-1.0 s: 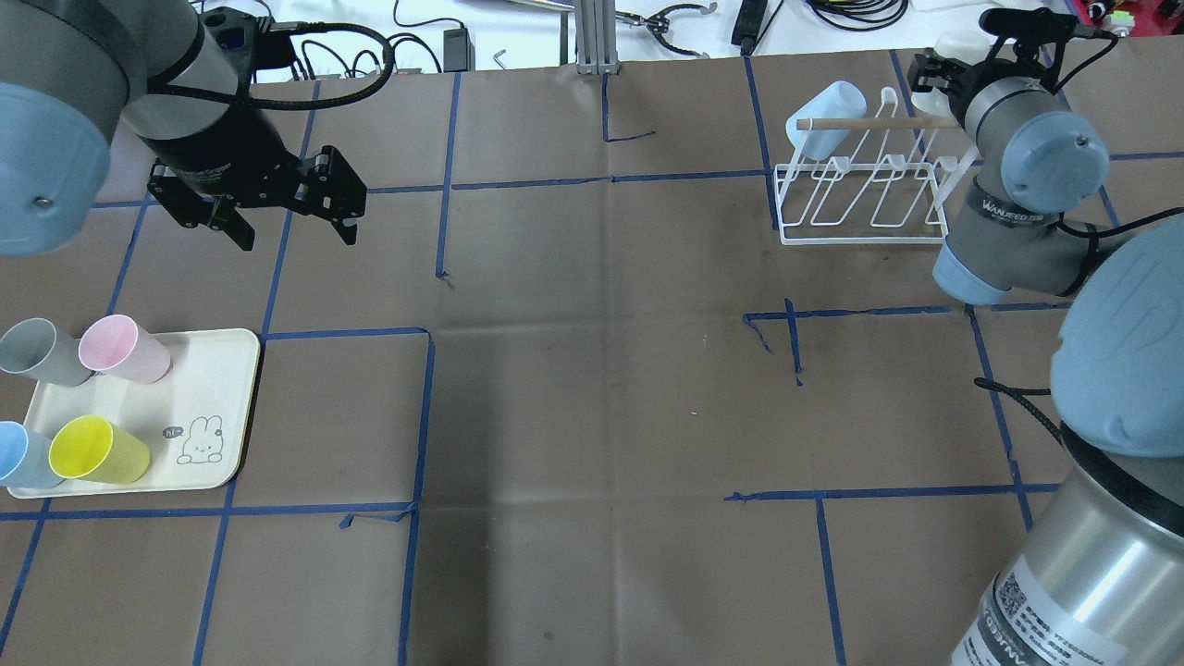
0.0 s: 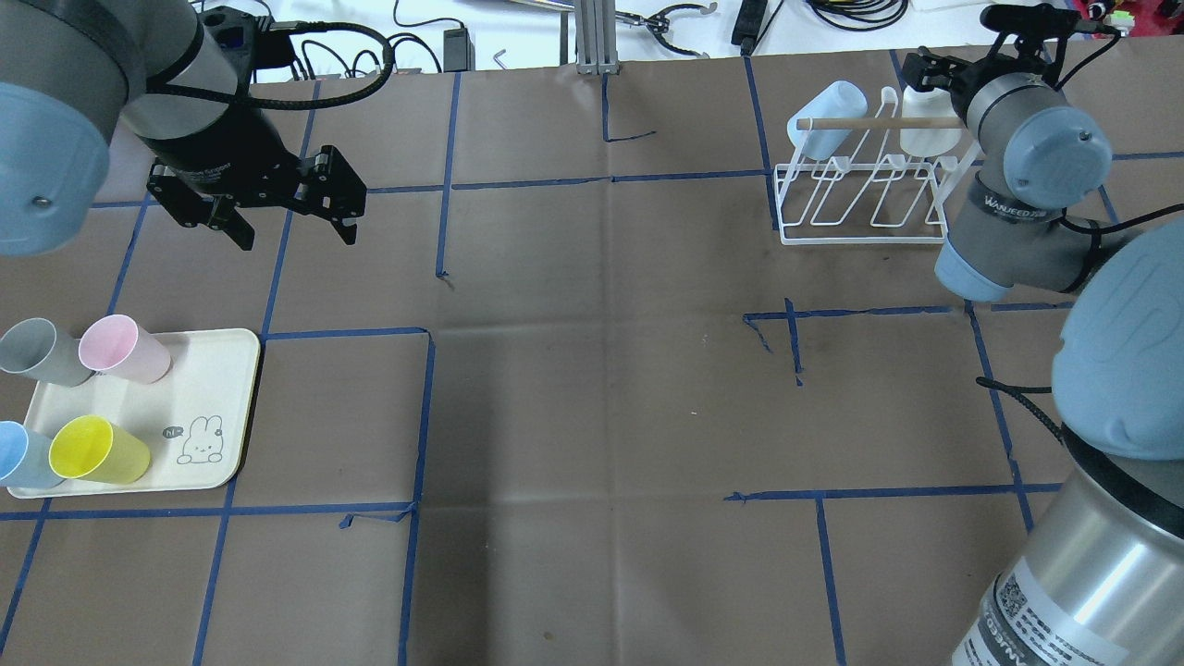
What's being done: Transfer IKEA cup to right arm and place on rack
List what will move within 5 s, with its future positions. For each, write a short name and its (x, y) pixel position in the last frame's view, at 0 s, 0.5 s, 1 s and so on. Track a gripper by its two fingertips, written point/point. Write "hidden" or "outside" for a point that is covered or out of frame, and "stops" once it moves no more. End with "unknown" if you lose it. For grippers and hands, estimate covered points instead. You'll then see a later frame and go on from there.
robot's right gripper: (925, 49)/(997, 56) (927, 0)/(1005, 6) outside outside outside/(841, 29) (754, 69)/(834, 102) (758, 142)/(844, 169) (778, 210)/(873, 216) (790, 238)/(888, 237) (824, 271)/(928, 266) (822, 268)/(925, 263)

